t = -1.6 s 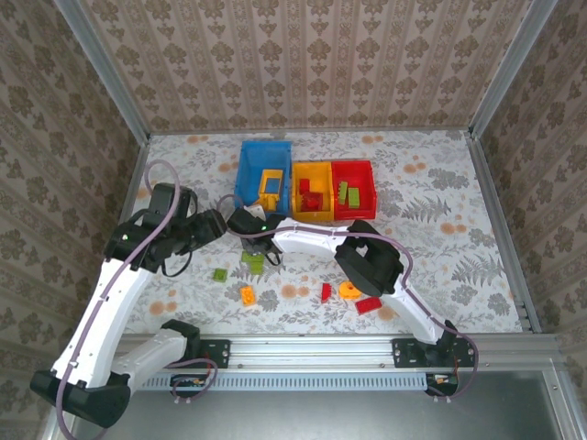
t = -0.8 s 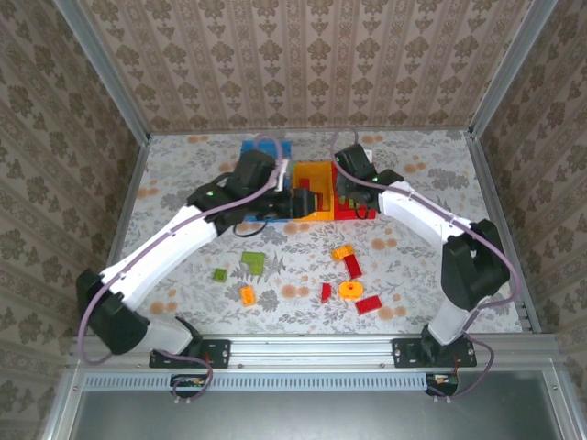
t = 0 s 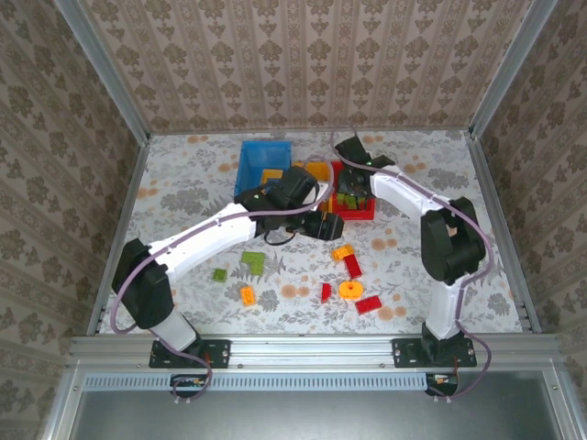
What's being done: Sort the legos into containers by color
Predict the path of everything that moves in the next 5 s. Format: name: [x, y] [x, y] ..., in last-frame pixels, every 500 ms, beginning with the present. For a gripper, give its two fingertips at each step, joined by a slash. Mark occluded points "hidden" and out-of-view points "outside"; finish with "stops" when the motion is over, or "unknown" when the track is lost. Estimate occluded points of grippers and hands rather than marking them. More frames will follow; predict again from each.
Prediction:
long orange lego brick: [342, 252] [342, 252] [343, 252] [344, 252] hidden hidden hidden hidden [251, 193] stops
robot's left gripper: [319, 226]/[339, 231] [325, 249]/[343, 265] [324, 251]/[337, 271] [336, 249]/[343, 260] [323, 241]/[330, 248] [262, 190]/[271, 192] [252, 188]/[269, 189] [238, 189]/[263, 187] [198, 233]/[222, 221] [177, 274]/[198, 258] [178, 278]/[199, 262]
robot's right gripper: [345, 186]/[363, 188] [360, 206]/[387, 210] [367, 249]/[390, 255] [368, 254]/[389, 261] [356, 247]/[375, 250] [297, 207]/[317, 204] [282, 197]/[304, 194] [293, 220]/[314, 213] [265, 255]/[283, 237] [240, 267]/[256, 245] [249, 263]/[256, 253]

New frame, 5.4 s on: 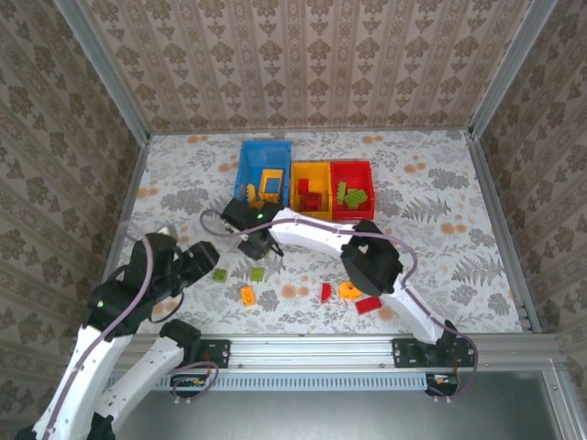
long green lego brick: [260, 252] [352, 188] stops
round orange lego piece: [350, 290] [350, 290] [350, 290] [350, 290] [350, 290] [352, 290] [354, 290] [334, 249] [313, 219] [295, 203] [277, 187]
robot's left gripper: [194, 265]/[214, 251] [274, 209]/[296, 209] [302, 223]/[324, 231] [314, 239]/[336, 249] [335, 274]/[346, 298] [345, 279]/[349, 303] [348, 286]/[350, 298] [338, 262]/[342, 275] [266, 197]/[278, 201] [258, 179]/[269, 180] [252, 179]/[272, 181]
robot's right gripper: [255, 249]/[261, 242] [345, 188]/[355, 188] [345, 176]/[360, 178] [357, 180]/[378, 183] [383, 227]/[407, 234] [387, 253]/[410, 264] [381, 266]/[397, 278] [382, 224]/[395, 236] [319, 219]/[335, 211] [284, 211]/[304, 199] [286, 215]/[306, 201]

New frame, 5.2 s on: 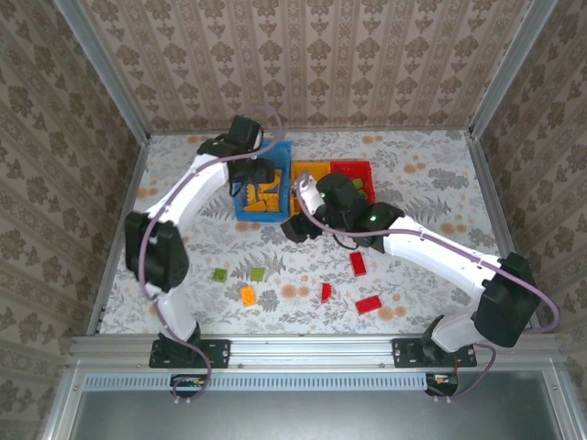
small green lego brick: [257, 274] [257, 274] hidden hidden hidden hidden hidden hidden [349, 179] [349, 179] hidden
robot's left gripper: [245, 176]/[267, 176] [203, 245]/[225, 235] [194, 281]/[215, 267] [204, 271]/[224, 256] [277, 212]/[299, 212] [319, 203]/[342, 212] [303, 222]/[326, 232] [233, 286]/[261, 285] [236, 298]/[259, 291] [245, 292]/[254, 290] [252, 203]/[260, 200]
robot's right gripper: [283, 225]/[302, 209] [259, 277]/[270, 256] [254, 282]/[263, 262] [258, 269]/[262, 261] [337, 179]/[347, 178] [343, 181]/[358, 182] [342, 171]/[361, 172] [296, 265]/[312, 246] [295, 277]/[308, 257] [295, 278]/[307, 258] [294, 211]/[315, 199]

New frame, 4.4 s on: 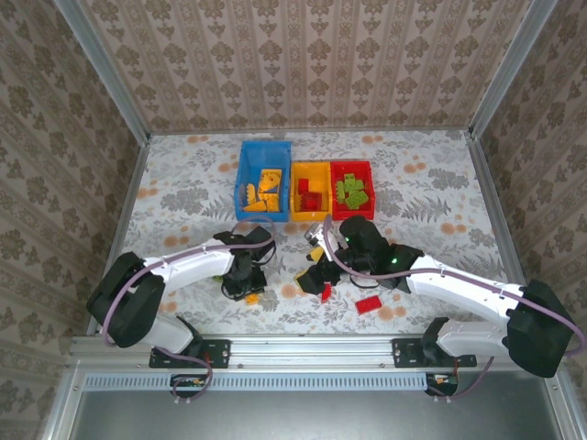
short orange lego brick: [250, 294] hidden hidden [254, 183] [250, 183] [250, 183] [250, 183] hidden hidden hidden [250, 183]
robot's left gripper: [246, 296]/[255, 293] [250, 218]/[259, 215] [254, 179]/[262, 179] [248, 171]/[268, 171] [194, 212]/[218, 204] [172, 300]/[195, 279] [174, 303]/[196, 284] [176, 296]/[198, 278] [215, 239]/[236, 228] [301, 204]/[324, 207] [319, 224]/[341, 234]
robot's right gripper: [295, 278]/[307, 258] [293, 227]/[313, 212] [294, 197]/[317, 190] [292, 205]/[313, 199] [250, 284]/[261, 260] [225, 294]/[235, 266] [217, 283]/[224, 267] [216, 279]/[220, 271] [260, 218]/[267, 212] [343, 177]/[352, 177] [341, 181]/[358, 183]

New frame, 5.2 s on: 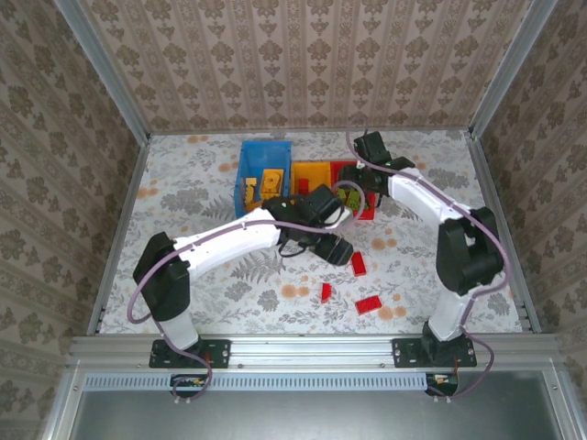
small red lego piece: [326, 292] [326, 292] hidden hidden hidden hidden hidden [318, 184] [318, 184] hidden hidden
red rectangular lego brick: [358, 263] [358, 263] [358, 263] [358, 263] [358, 263] [358, 263] [358, 263] [358, 263] hidden hidden [313, 186]
robot's left gripper: [323, 243]/[344, 256] [314, 288]/[336, 299] [319, 297]/[328, 300] [313, 272]/[319, 273] [305, 185]/[312, 185] [311, 189]/[318, 189] [309, 185]/[324, 186] [300, 208]/[320, 213] [286, 245]/[304, 252] [286, 206]/[308, 212] [287, 205]/[309, 211]
robot's right gripper: [344, 180]/[362, 182] [359, 220]/[380, 223] [368, 251]/[388, 255] [364, 254]/[382, 257] [339, 239]/[357, 238] [330, 221]/[349, 220] [344, 238]/[366, 237] [349, 266]/[370, 266] [345, 261]/[354, 260] [299, 193]/[308, 192] [302, 185]/[319, 185]

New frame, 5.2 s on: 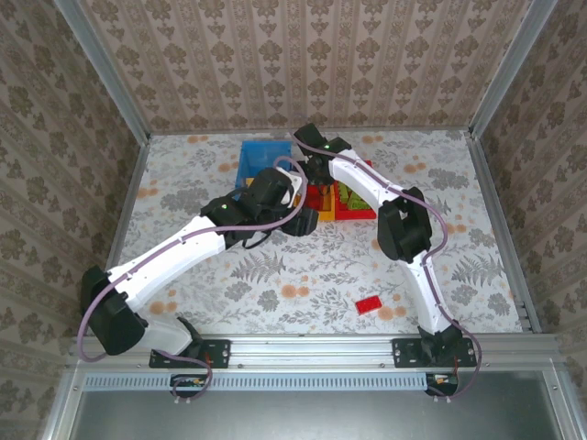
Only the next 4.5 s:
red rectangular lego brick: [369, 304] [369, 304] hidden hidden hidden hidden hidden [321, 185] stops
robot's left gripper: [291, 211]/[313, 218] [325, 256]/[338, 274] [365, 293]/[371, 317] [369, 298]/[372, 310] [339, 273]/[344, 280] [315, 190]/[323, 194] [314, 173]/[323, 174] [305, 170]/[323, 172] [193, 188]/[224, 173] [153, 247]/[188, 240]
robot's right gripper: [300, 180]/[318, 180] [333, 193]/[353, 193] [397, 249]/[419, 259] [406, 260]/[426, 274] [379, 250]/[396, 260] [357, 218]/[373, 222] [348, 197]/[366, 200] [346, 195]/[365, 197] [363, 181]/[396, 184] [394, 215]/[429, 216]

